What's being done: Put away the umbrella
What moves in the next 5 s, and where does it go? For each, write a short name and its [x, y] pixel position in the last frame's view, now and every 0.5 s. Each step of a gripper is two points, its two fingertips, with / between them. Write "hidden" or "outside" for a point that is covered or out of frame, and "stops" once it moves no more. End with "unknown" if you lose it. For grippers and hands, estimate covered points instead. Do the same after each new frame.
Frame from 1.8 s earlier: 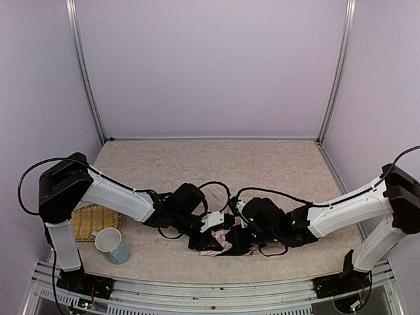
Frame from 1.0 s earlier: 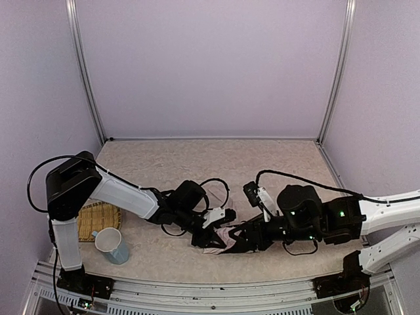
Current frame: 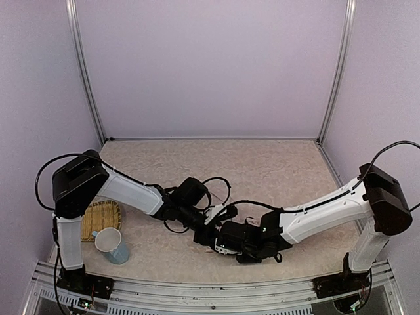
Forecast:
pink and black folding umbrella: [232, 240] [221, 245] [211, 251] [211, 256] [214, 257] [217, 250] [218, 242] [219, 242] [220, 242] [222, 244] [225, 248]
robot's left gripper: [225, 239]/[225, 248] [197, 229]/[201, 251] [183, 217]/[189, 253] [202, 240]/[203, 267] [211, 246]/[210, 263] [214, 243]/[214, 256] [211, 238]/[211, 249] [213, 239]/[213, 247] [214, 240]/[214, 247] [207, 233]/[206, 253] [181, 225]/[182, 249]
robot's right gripper: [243, 251]/[244, 237] [229, 252]/[229, 245] [218, 259]/[220, 254] [224, 263]/[224, 259] [224, 262]/[225, 258] [228, 255]/[235, 239] [253, 212]/[265, 183] [234, 251]/[237, 218] [226, 252]/[223, 231] [224, 249]/[223, 240] [229, 258]/[229, 249]

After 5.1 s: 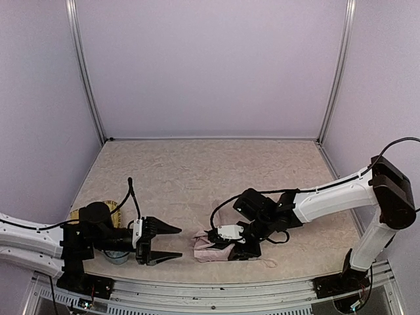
pink and black folding umbrella: [225, 248] [224, 248] [224, 248] [226, 247] [227, 246] [227, 242] [226, 236] [223, 223] [222, 224] [228, 212] [254, 171]
robot's left gripper: [181, 230]/[182, 253] [208, 237]/[207, 267] [215, 241]/[214, 260] [217, 243]/[217, 256] [217, 243]/[217, 256] [210, 239]/[210, 263] [192, 212]/[196, 245] [192, 207]/[198, 240] [207, 222]/[207, 223] [225, 207]/[227, 229] [191, 174]/[209, 196]
robot's right gripper: [230, 258]/[230, 249] [226, 259]/[225, 253] [226, 258]/[226, 251] [235, 248]/[239, 223] [233, 258]/[232, 228] [228, 248]/[227, 241] [235, 242]/[235, 234] [239, 228]/[239, 218] [235, 230]/[235, 219] [226, 223]/[226, 212] [269, 167]/[274, 159]

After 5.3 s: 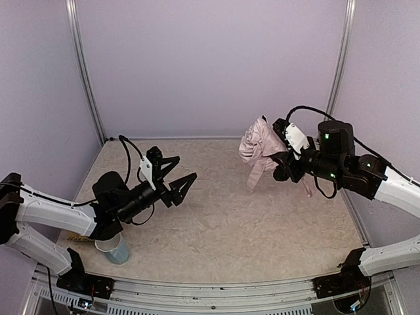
pink and black folding umbrella: [268, 150] [258, 160] [249, 170] [239, 180] [229, 219] [221, 247] [220, 255] [221, 255] [223, 255] [225, 255] [226, 257]
robot's left gripper: [180, 159]/[196, 176] [225, 180]/[237, 204] [223, 203]/[223, 204] [229, 187]/[229, 187] [221, 205]/[221, 206] [218, 218]/[218, 219] [195, 150]/[213, 169] [176, 147]/[204, 168] [198, 233]/[207, 267] [209, 243]/[211, 268] [217, 254]/[216, 263]
robot's right gripper: [272, 155]/[278, 148] [254, 164]/[258, 157] [257, 172]/[261, 165] [246, 196]/[247, 186] [229, 246]/[229, 237] [227, 257]/[227, 248] [223, 269]/[222, 261] [223, 268]/[222, 261] [226, 266]/[226, 261] [228, 267]/[227, 264] [235, 259]/[235, 249]

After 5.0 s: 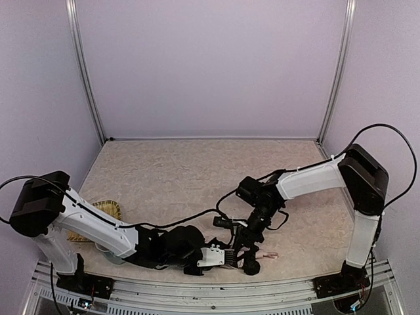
pink and black folding umbrella: [226, 257] [231, 253] [233, 248] [232, 247] [233, 249] [230, 252] [229, 252] [230, 250] [231, 246] [222, 225] [219, 185]
robot's left gripper: [217, 254]/[216, 263] [218, 251]/[218, 260] [220, 249]/[220, 257] [220, 249]/[220, 256] [203, 227]/[205, 250] [203, 239]/[203, 269] [215, 238]/[214, 265] [218, 240]/[217, 264] [221, 246]/[221, 250] [204, 220]/[206, 227] [196, 168]/[200, 176]
robot's right gripper: [235, 259]/[235, 249] [248, 243]/[248, 217] [246, 268]/[242, 242] [239, 254]/[238, 245] [239, 256]/[238, 247] [236, 260]/[235, 252] [235, 261]/[234, 254] [237, 256]/[237, 251] [238, 255]/[238, 246] [247, 223]/[257, 194] [247, 206]/[257, 179]

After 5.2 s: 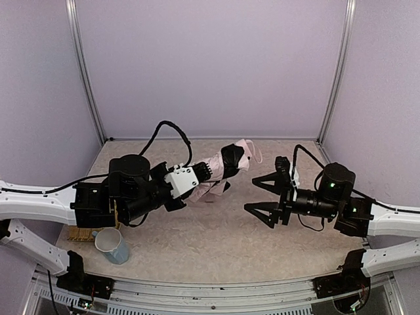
pink and black folding umbrella: [218, 171] [220, 175] [222, 163] [227, 205] [228, 221] [228, 223] [227, 222] [224, 221] [221, 220] [217, 219] [217, 219]
robot's left gripper: [195, 169]/[199, 177] [199, 174]/[203, 184] [198, 157]/[202, 168] [206, 209]/[206, 221] [214, 223]/[215, 230] [211, 223]/[213, 229] [214, 217]/[216, 222] [211, 220]/[214, 227] [209, 222]/[214, 234] [202, 220]/[209, 233] [200, 218]/[208, 230]
robot's right gripper: [246, 205]/[253, 181] [242, 222]/[250, 195] [236, 226]/[238, 212] [243, 180]/[243, 180] [221, 180]/[221, 180] [233, 221]/[233, 221] [228, 234]/[228, 233] [218, 243]/[218, 242] [219, 237]/[219, 237] [216, 236]/[216, 236] [214, 236]/[214, 236]

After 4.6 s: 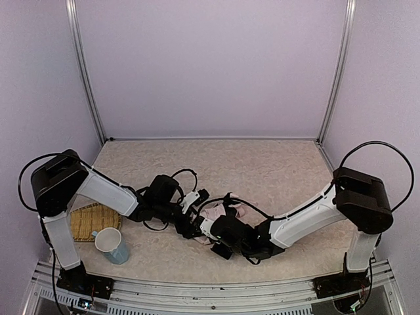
pink and black folding umbrella: [217, 219] [217, 219] [218, 220] [219, 221] [218, 224] [217, 225] [216, 225] [216, 225] [215, 226] [211, 231] [211, 230]
robot's left gripper: [202, 219]/[210, 232] [198, 215]/[208, 227] [200, 202]/[214, 214] [209, 207]/[219, 217] [208, 210]/[217, 222] [208, 211]/[217, 223] [207, 211]/[215, 222] [206, 211]/[215, 222] [205, 210]/[214, 222] [202, 215]/[211, 234] [200, 221]/[208, 238]
robot's right gripper: [215, 236]/[215, 236] [214, 236]/[214, 236] [218, 234]/[218, 234] [215, 240]/[223, 228] [230, 236]/[241, 217] [233, 236]/[241, 228] [226, 256]/[227, 254] [223, 253]/[227, 248] [223, 253]/[223, 253] [239, 238]/[239, 238] [242, 235]/[242, 235]

